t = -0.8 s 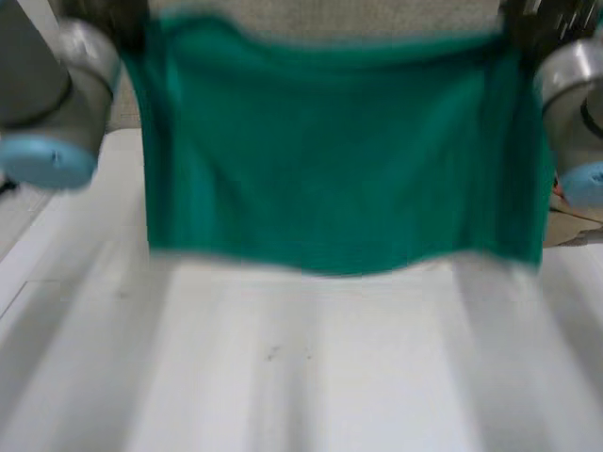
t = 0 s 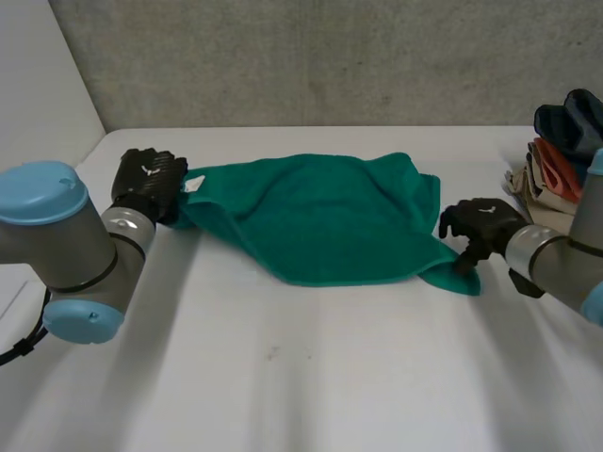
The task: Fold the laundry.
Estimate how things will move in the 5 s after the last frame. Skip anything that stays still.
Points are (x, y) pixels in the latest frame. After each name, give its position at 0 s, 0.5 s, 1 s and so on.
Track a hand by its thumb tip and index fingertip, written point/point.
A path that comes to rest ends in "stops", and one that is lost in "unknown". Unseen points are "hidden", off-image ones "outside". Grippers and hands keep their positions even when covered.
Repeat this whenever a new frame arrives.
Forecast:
green towel: (325, 217) (323, 212) (320, 208) (330, 239) (326, 121) (317, 133) (320, 243) (323, 271) (325, 261) (344, 263) (370, 265)
left robot hand: (173, 217)/(181, 196) (147, 209)/(156, 187) (120, 201)/(131, 178) (125, 213)/(138, 190) outside (164, 234)/(172, 209) (149, 257)/(162, 233) (151, 265)/(166, 224) (176, 252)/(190, 178) (175, 267)/(191, 181) (170, 263)/(185, 172)
right robot hand: (460, 269)/(442, 234) outside outside outside outside (471, 234)/(454, 205) (492, 253)/(473, 228) (494, 248)/(474, 216) (483, 245)/(459, 189) (544, 285)/(517, 230) (518, 245)/(493, 209)

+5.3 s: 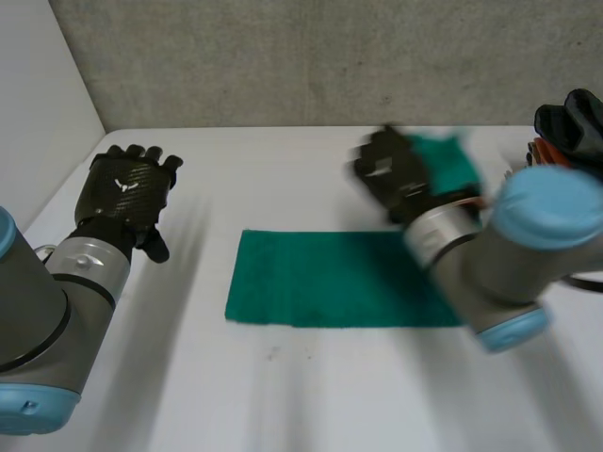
green towel: (367, 264) (348, 271) (328, 279) (312, 286) (310, 287) (307, 289) (307, 284) (307, 281) (307, 281) (356, 205) (503, 103)
left robot hand: (161, 257)/(176, 161) (181, 257)/(199, 160) (200, 256)/(221, 159) (221, 256)/(245, 158) (245, 254)/(274, 157) (269, 252)/(302, 156) (283, 266)/(318, 173) (280, 275)/(317, 183) (282, 277)/(318, 185) (281, 268)/(319, 173) (293, 258)/(336, 154)
right robot hand: (399, 209)/(363, 168) (359, 250)/(316, 202) (319, 292)/(270, 236) (291, 327)/(237, 265) (309, 340)/(259, 269) (326, 352)/(281, 273) (334, 333)/(295, 280) (345, 332)/(309, 270) (345, 331)/(309, 265) (390, 219)/(364, 174) (469, 102)/(449, 58)

